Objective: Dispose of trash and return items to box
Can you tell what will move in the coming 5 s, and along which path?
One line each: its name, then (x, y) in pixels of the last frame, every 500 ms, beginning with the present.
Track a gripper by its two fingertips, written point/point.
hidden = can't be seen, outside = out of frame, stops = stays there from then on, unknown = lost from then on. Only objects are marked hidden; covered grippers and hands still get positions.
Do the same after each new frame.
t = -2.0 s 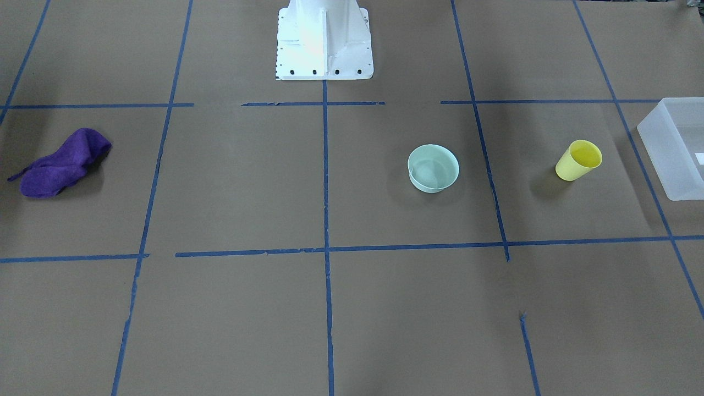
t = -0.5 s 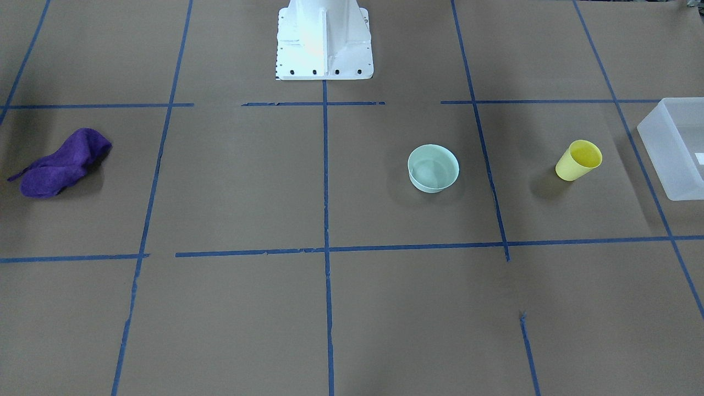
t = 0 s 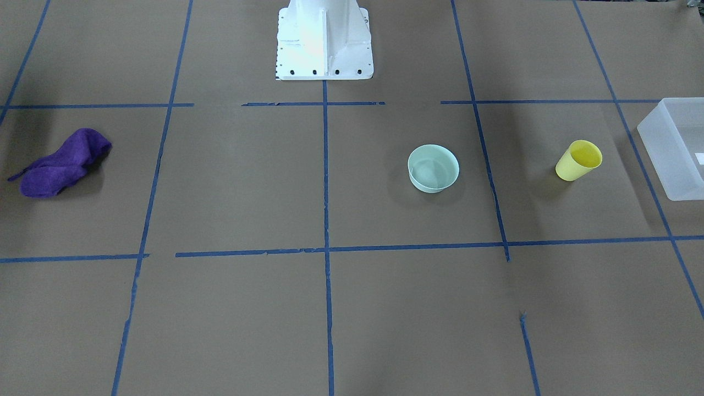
yellow cup: (579, 160) (579, 160) (579, 160) (577, 158) (576, 156) (574, 153) (622, 145) (681, 135) (702, 129) (700, 126) (700, 135)
right gripper: outside outside (604, 148)/(631, 154) (602, 149)/(623, 153) (599, 149)/(612, 153) (596, 150)/(602, 152) outside outside outside outside outside

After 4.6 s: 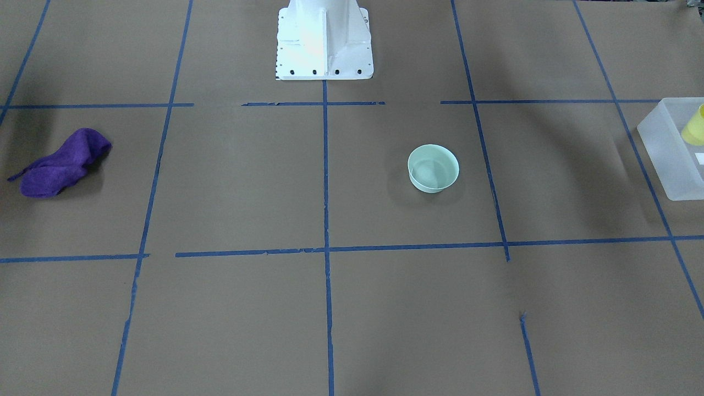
yellow cup: (700, 125) (701, 138) (702, 151) (703, 160) stops
left gripper: outside outside outside outside outside (42, 171)/(88, 155) (51, 169)/(78, 160) (60, 167)/(67, 165) outside outside outside
right gripper: outside outside outside (692, 122)/(703, 127) (695, 129)/(703, 134) (698, 136)/(703, 142) stops

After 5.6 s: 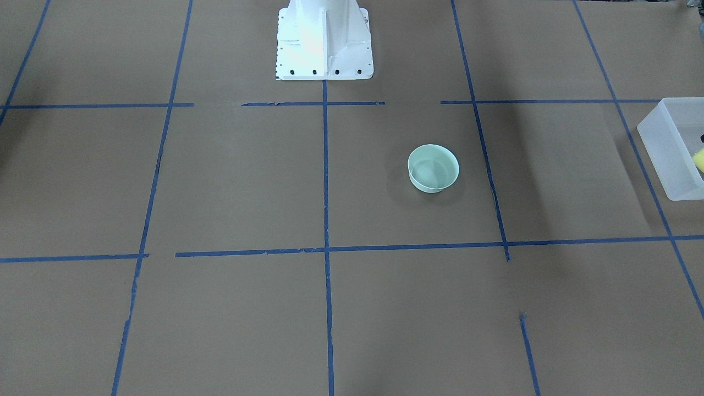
mint green bowl: (433, 168) (433, 168) (433, 168) (433, 168) (433, 168) (431, 163) (456, 157) (555, 146) (655, 136) hidden hidden
right gripper: (702, 141)/(703, 146) (638, 146)/(661, 153) (572, 152)/(607, 158) (501, 159)/(532, 160) (443, 164)/(468, 162) (446, 161)/(460, 161) (449, 160)/(453, 161) outside outside outside outside

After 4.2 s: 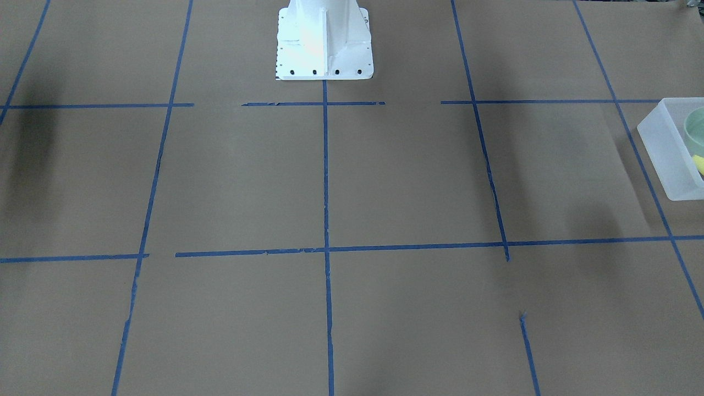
mint green bowl: (702, 131) hidden hidden hidden (681, 136) stops

